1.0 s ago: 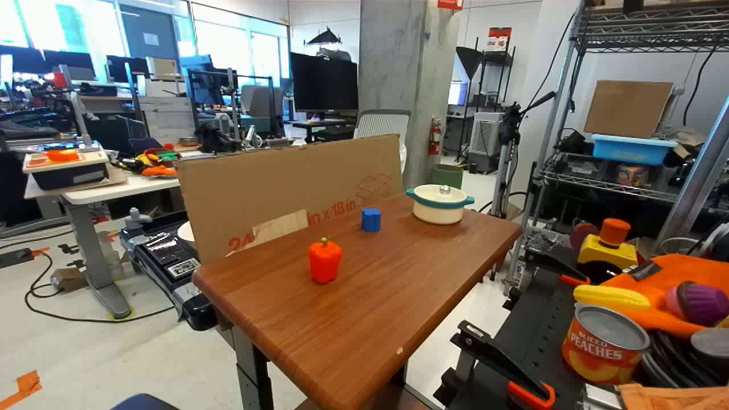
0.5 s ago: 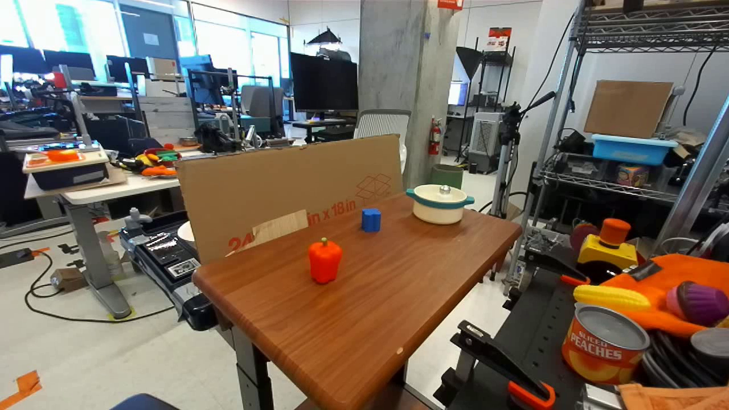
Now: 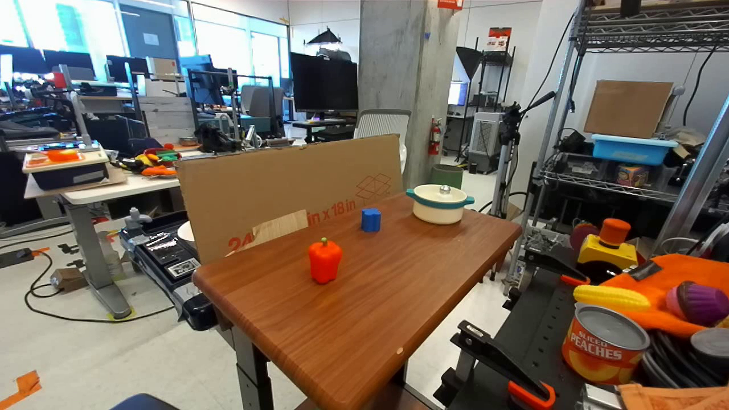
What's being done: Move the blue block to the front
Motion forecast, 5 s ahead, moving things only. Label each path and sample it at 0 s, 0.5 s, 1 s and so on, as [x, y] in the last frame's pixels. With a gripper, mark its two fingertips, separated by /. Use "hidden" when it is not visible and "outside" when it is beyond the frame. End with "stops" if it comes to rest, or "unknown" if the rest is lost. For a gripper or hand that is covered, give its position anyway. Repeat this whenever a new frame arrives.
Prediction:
blue block: [371, 220] [371, 220] [371, 220] [371, 220] [371, 220] [371, 220] [371, 220] [371, 218] [369, 210] [395, 242] [425, 271]
gripper: [633, 15]/outside [546, 63]/[530, 44] [475, 108]/[442, 104] [432, 145]/[393, 147] [412, 179]/[374, 185] [395, 196]/[357, 203] [385, 209]/[354, 215] [379, 217]/[363, 221] [376, 209]/[359, 213] [402, 242]/[387, 249] [431, 267]/[417, 278]

